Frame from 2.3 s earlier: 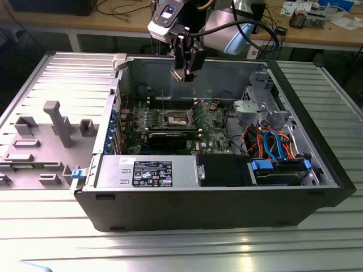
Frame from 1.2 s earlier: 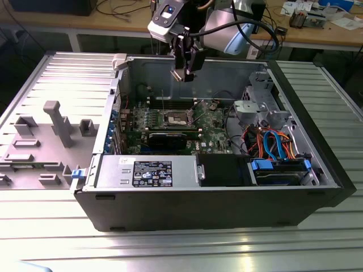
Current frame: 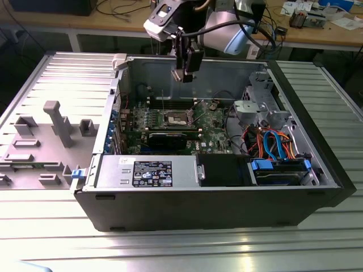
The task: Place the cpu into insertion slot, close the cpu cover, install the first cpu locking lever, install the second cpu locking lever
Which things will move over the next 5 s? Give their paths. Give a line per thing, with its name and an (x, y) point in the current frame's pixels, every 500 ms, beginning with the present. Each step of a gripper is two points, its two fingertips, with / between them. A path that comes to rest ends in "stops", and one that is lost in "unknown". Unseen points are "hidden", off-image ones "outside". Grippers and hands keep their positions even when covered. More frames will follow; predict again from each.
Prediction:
silver CPU chip: (183, 75) (183, 76) (183, 77) (184, 78) (184, 78) (184, 79) (184, 79) (184, 79) (184, 79) (183, 81) (182, 84)
gripper: (186, 82)/(181, 71) (186, 82)/(181, 71) (186, 82)/(181, 71) (185, 83)/(182, 72) (184, 85)/(181, 73) (184, 86)/(181, 74) (184, 86)/(181, 74) (184, 86)/(181, 74) (183, 86)/(182, 75) (183, 88)/(182, 77) (182, 91)/(180, 80)

